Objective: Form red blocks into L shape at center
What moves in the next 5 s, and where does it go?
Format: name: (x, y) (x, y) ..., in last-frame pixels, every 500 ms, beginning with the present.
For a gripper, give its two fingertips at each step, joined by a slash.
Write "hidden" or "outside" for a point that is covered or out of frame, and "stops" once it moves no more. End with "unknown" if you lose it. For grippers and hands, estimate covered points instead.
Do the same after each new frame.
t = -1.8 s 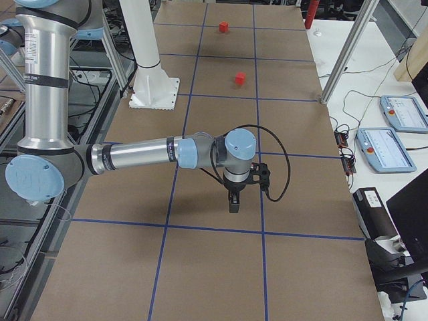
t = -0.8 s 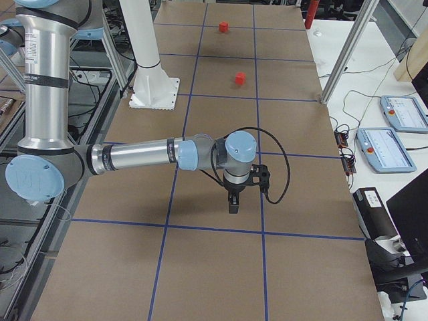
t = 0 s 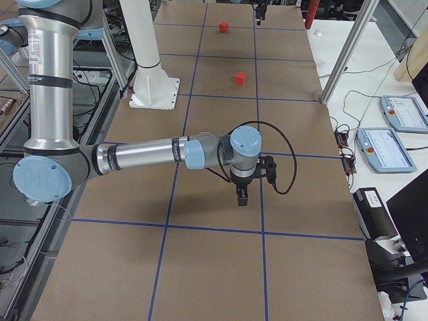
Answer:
red block: (239, 78) (239, 78) (239, 78) (239, 78) (239, 78) (241, 79) (244, 82) (250, 89) (248, 93) stops
robot's left gripper: (262, 22)/(258, 26) (252, 52)/(249, 59) (246, 66)/(241, 73) (243, 72)/(239, 79) (243, 73)/(239, 80) (242, 76)/(240, 81) (245, 79)/(244, 84) (251, 86)/(251, 91) (250, 90)/(250, 95) (247, 92)/(247, 97) (249, 88)/(249, 96)

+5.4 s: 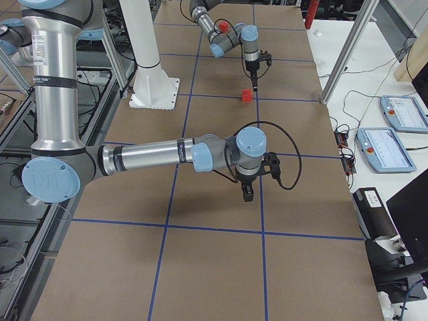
red block: hidden hidden (241, 172) (241, 172) (241, 172) (242, 172) (242, 171) (242, 162) (242, 153) (239, 131) (236, 103)
robot's left gripper: (254, 82)/(255, 91) (265, 70)/(267, 77) (267, 61)/(268, 67) (267, 59)/(269, 66) (268, 58)/(270, 64) (269, 57)/(270, 64) (269, 58)/(270, 64) (269, 57)/(270, 64) (271, 54)/(273, 61) (271, 38)/(272, 45) (268, 21)/(268, 26)
robot's right gripper: (242, 175)/(246, 196) (239, 163)/(247, 181) (241, 155)/(249, 171) (246, 156)/(245, 173) (248, 153)/(242, 168) (245, 159)/(239, 174) (245, 163)/(239, 177) (247, 164)/(241, 178) (247, 157)/(243, 166) (244, 125)/(243, 134) (240, 97)/(240, 105)

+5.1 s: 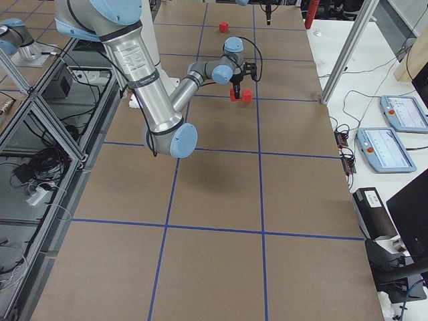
robot's left gripper: (268, 19)/(268, 25) (268, 17)/(268, 23) (268, 17)/(269, 23) (268, 18)/(268, 24) (268, 18)/(268, 24) (268, 18)/(268, 24) (268, 18)/(268, 24) (268, 19)/(268, 25) (268, 19)/(269, 25) (266, 19)/(266, 24) (249, 16)/(249, 21)
robot's right gripper: (237, 91)/(237, 99) (234, 88)/(235, 94) (235, 89)/(236, 95) (237, 89)/(238, 95) (238, 90)/(239, 96) (238, 90)/(239, 96) (239, 90)/(239, 96) (240, 91)/(240, 97) (239, 88)/(241, 98) (243, 84)/(244, 94) (251, 78)/(251, 90)

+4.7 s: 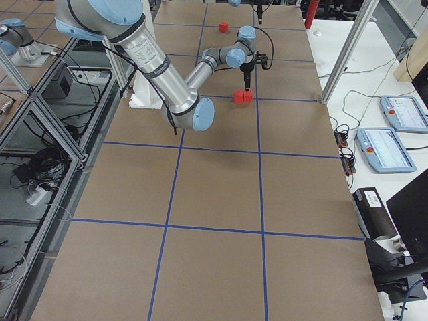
red block: (223, 27) (223, 27) (223, 27) (223, 27) (223, 27) (223, 27) (224, 27) (225, 27) (236, 27) (241, 37) (246, 48)
robot's left gripper: (259, 18)/(259, 24) (241, 13)/(239, 19) (232, 13)/(228, 18) (226, 18)/(221, 22) (224, 20)/(220, 25) (225, 22)/(221, 27) (226, 24)/(221, 29) (225, 26)/(223, 28) (235, 26)/(235, 29) (249, 29)/(253, 32) (248, 46)/(255, 48)
robot's right gripper: (247, 79)/(247, 90) (254, 82)/(254, 94) (256, 91)/(257, 103) (256, 94)/(256, 106) (256, 94)/(256, 106) (255, 96)/(255, 108) (255, 96)/(255, 108) (255, 96)/(255, 108) (256, 96)/(257, 108) (255, 98)/(257, 110) (254, 104)/(257, 116)

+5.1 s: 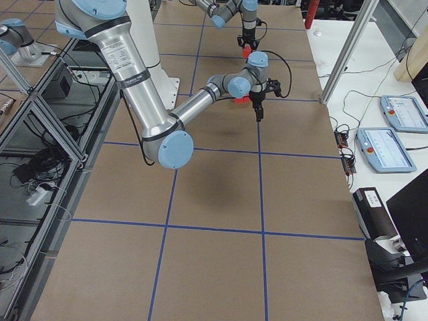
robot's left gripper: (244, 52)/(251, 54) (237, 70)/(244, 72) (241, 78)/(249, 79) (243, 82)/(251, 81) (244, 85)/(252, 84) (242, 87)/(250, 86) (242, 89)/(250, 88) stops
robot's right gripper: (254, 108)/(258, 120) (252, 114)/(256, 128) (251, 116)/(255, 129) (251, 114)/(255, 128) stops

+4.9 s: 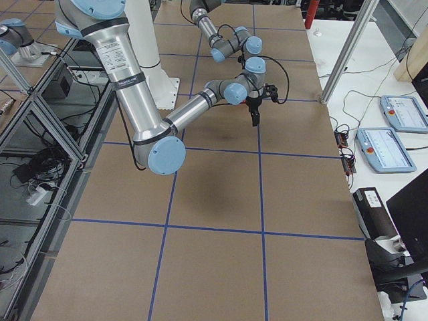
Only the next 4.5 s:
robot's left gripper: (240, 90)/(248, 90) (240, 90)/(248, 89) (240, 90)/(248, 90) (239, 90)/(249, 89) (237, 89)/(251, 88) (234, 82)/(248, 81) (239, 71)/(252, 72) (259, 50)/(270, 55) (273, 32)/(280, 39) (275, 10)/(278, 18)
robot's right gripper: (251, 112)/(254, 125) (251, 111)/(255, 124) (251, 111)/(255, 124) (251, 111)/(255, 124) (251, 111)/(255, 124) (251, 111)/(255, 124) (253, 112)/(257, 126) (265, 124)/(267, 140) (275, 160)/(278, 178) (272, 189)/(276, 212)

